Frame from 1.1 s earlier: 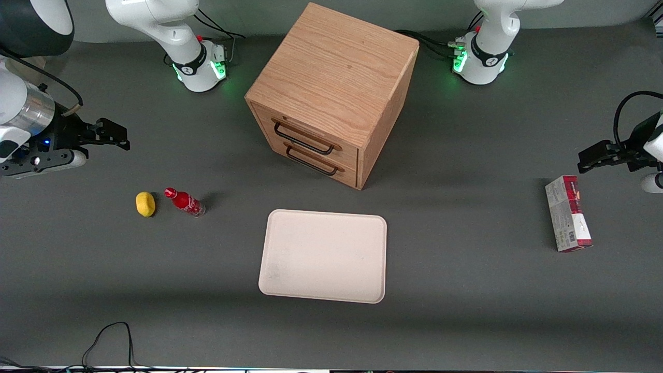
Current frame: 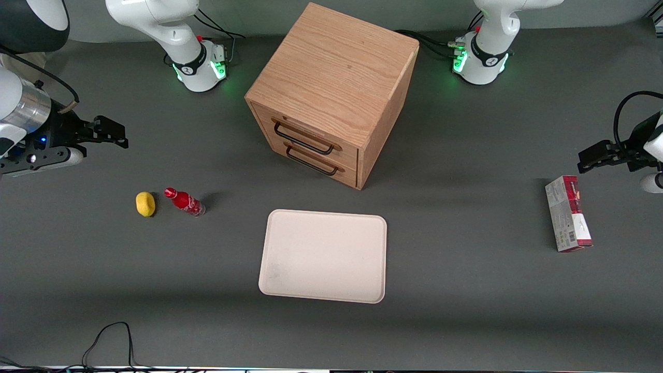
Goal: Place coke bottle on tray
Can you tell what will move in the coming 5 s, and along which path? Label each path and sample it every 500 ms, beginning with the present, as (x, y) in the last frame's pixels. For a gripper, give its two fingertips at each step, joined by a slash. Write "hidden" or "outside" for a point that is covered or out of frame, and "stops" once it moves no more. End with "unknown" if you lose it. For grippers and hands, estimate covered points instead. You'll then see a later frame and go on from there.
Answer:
red coke bottle: (185, 202) (185, 202) (185, 202) (185, 202) (185, 202) (185, 202) (184, 201) (182, 200) (172, 200) (159, 200) (177, 215)
gripper: (88, 153)/(126, 145) (93, 144)/(131, 135) (92, 124)/(129, 115) (124, 159)/(156, 152) (149, 189)/(179, 184) (155, 196)/(184, 191) (166, 196)/(180, 193) (166, 194)/(176, 193) (124, 177)/(136, 177) (115, 184)/(128, 184) (174, 227)/(185, 230)

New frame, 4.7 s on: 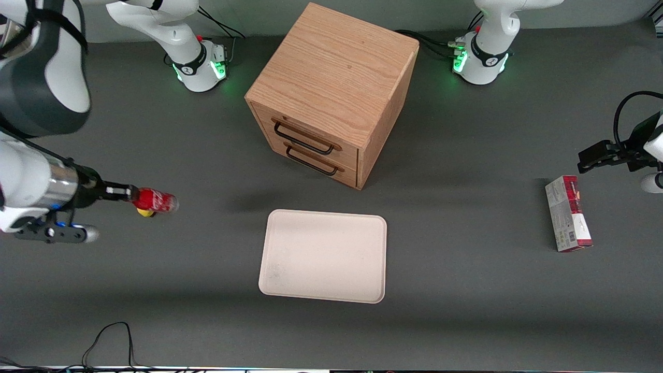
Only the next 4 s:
red coke bottle: (153, 200) (195, 226) (237, 252) (270, 274) stops
gripper: (126, 195)/(138, 196) (208, 250)/(218, 254) (250, 267)/(259, 272) (259, 264)/(268, 270) (255, 263)/(272, 272) (249, 259)/(276, 275) (222, 244)/(253, 256) (124, 191)/(160, 190) (107, 145)/(144, 138)

